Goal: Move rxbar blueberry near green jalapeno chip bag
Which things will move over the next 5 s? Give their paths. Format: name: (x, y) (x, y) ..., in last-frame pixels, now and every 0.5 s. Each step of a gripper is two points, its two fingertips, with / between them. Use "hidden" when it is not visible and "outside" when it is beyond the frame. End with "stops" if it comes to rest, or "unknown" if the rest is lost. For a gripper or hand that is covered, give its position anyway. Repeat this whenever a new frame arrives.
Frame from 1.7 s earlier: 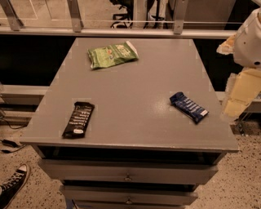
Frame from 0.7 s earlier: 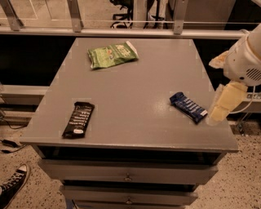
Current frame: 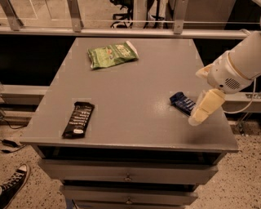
robot gripper with yellow fingers: (192, 123)/(197, 74) (188, 127)/(193, 79) (184, 126)/(190, 83) (181, 121)/(186, 89) (180, 112)/(183, 96) (181, 105)/(182, 98) (181, 103)/(182, 97) (180, 101)/(181, 97) (180, 108)/(182, 93) (181, 117)/(184, 87) (184, 124)/(189, 80)

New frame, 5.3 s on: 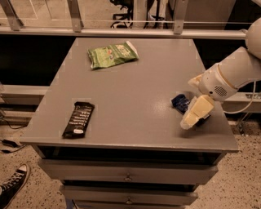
blue rxbar blueberry bar: (190, 110) (190, 110) (191, 110) (191, 110) (191, 109) (193, 94) (193, 89) (183, 79) (166, 56) (152, 49) (144, 50)
robot gripper with yellow fingers: (184, 127)/(189, 82) (182, 124)/(186, 89) (181, 118)/(184, 94) (180, 112)/(182, 97) (179, 110)/(180, 96) (181, 96)/(182, 81) (181, 91)/(183, 76) (172, 81)/(174, 66) (156, 58)/(158, 44) (143, 51)/(145, 37) (135, 51)/(137, 38)

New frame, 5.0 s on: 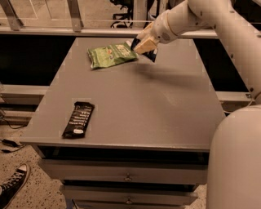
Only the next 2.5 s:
blue rxbar blueberry bar: (144, 50) (142, 52) (141, 53) (137, 59) (135, 62) (135, 62)
robot gripper with yellow fingers: (135, 51)/(137, 38) (133, 53)/(135, 40) (132, 54)/(134, 41) (132, 60)/(138, 36) (135, 66)/(144, 28) (145, 67)/(154, 30)

